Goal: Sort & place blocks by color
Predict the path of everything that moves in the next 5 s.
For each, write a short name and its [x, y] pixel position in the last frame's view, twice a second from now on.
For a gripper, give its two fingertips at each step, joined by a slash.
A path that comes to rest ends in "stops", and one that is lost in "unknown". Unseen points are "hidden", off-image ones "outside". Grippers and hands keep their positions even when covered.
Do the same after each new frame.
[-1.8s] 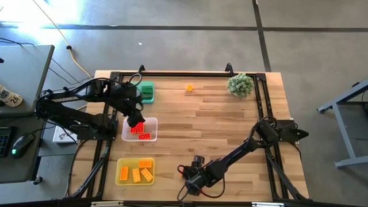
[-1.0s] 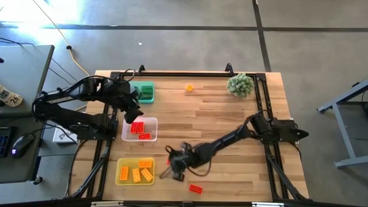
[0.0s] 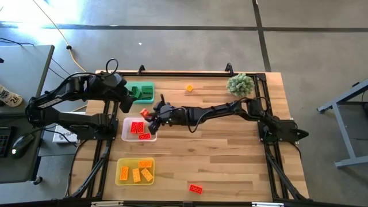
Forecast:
red brick: [145, 114] [145, 121] [149, 124] [153, 128] stops
small yellow brick: [189, 88] [189, 88] [189, 88] [189, 88] hidden [189, 88] [189, 88] [189, 88] [196, 92] [198, 93] [200, 93]
robot's left gripper: [133, 93]/[137, 98] [133, 93]/[137, 99] [133, 93]/[137, 99] [134, 93]/[138, 99] [134, 89]/[138, 95] [136, 74]/[142, 79] [133, 62]/[140, 67] stops
robot's right gripper: [145, 118]/[148, 116] [145, 126]/[148, 123] [145, 124]/[148, 119] [152, 106]/[157, 102] [168, 89]/[173, 85] [180, 83]/[186, 79] [183, 87]/[188, 82] [185, 90]/[190, 85] [187, 93]/[192, 88] [192, 92]/[197, 87] [197, 94]/[203, 90]

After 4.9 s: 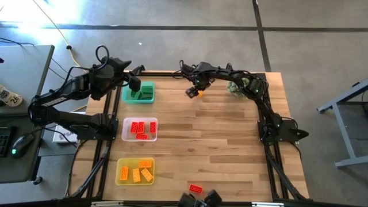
small yellow brick: [200, 93] hidden hidden hidden hidden [169, 113] [168, 117] [167, 118] [167, 117] [167, 117] [154, 133]
robot's left gripper: [132, 62]/[139, 67] [132, 61]/[139, 67] [137, 66]/[144, 72] [143, 79]/[147, 86] [146, 95]/[149, 101] [155, 104]/[155, 110] [163, 117]/[162, 124] [170, 118]/[168, 125] [171, 116]/[170, 123] [170, 118]/[170, 121] [159, 131]/[159, 133]
robot's right gripper: [197, 94]/[203, 90] [197, 97]/[202, 94] [196, 96]/[198, 95] [184, 108]/[186, 107] [175, 112]/[176, 111] [172, 116]/[172, 114] [170, 120]/[171, 118] [170, 121]/[170, 119] [170, 120]/[170, 118] [170, 121]/[170, 118] [170, 123]/[171, 115]

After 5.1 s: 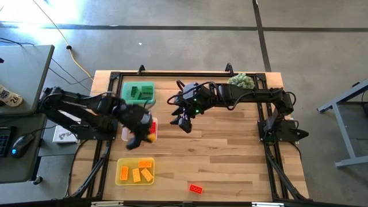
small yellow brick: [151, 137] hidden hidden hidden hidden [141, 179] stops
robot's left gripper: [154, 137]/[153, 139] [137, 156]/[136, 159] [133, 166]/[132, 171] [134, 166]/[132, 173] [140, 164]/[138, 171] [141, 163]/[139, 170] [142, 162]/[140, 169] [142, 162]/[140, 169] [142, 160]/[140, 167] [142, 146]/[140, 153] [139, 126]/[138, 133]
robot's right gripper: [171, 123]/[172, 116] [174, 125]/[176, 118] [180, 136]/[182, 129] [191, 157]/[192, 149] [192, 175]/[193, 166] [194, 189]/[195, 180] [196, 194]/[198, 185] [198, 195]/[199, 186] [196, 190]/[197, 187] [179, 175]/[180, 171] [159, 143]/[160, 140]

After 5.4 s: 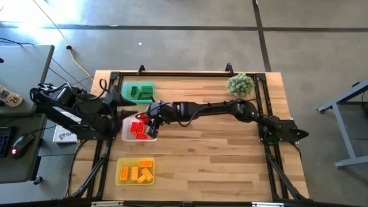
red brick: [144, 117] [146, 120] [145, 126] stops
robot's left gripper: [138, 106]/[139, 113] [137, 95]/[139, 101] [145, 102]/[147, 107] [141, 102]/[142, 108] [136, 108]/[135, 113] [140, 116]/[139, 122] [144, 123]/[143, 128] stops
robot's right gripper: [145, 124]/[146, 120] [146, 127]/[147, 124] [147, 128]/[149, 122] [144, 125]/[147, 118] [150, 117]/[155, 111] [155, 112]/[161, 105] [168, 117]/[174, 108] [197, 103]/[201, 93] [222, 96]/[228, 87] [228, 106]/[233, 98] [230, 111]/[235, 105]

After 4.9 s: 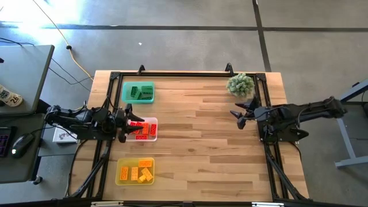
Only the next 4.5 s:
robot's right gripper: [230, 111]/[234, 104] [234, 110]/[238, 104] [232, 119]/[234, 112] [232, 124]/[231, 116] stops

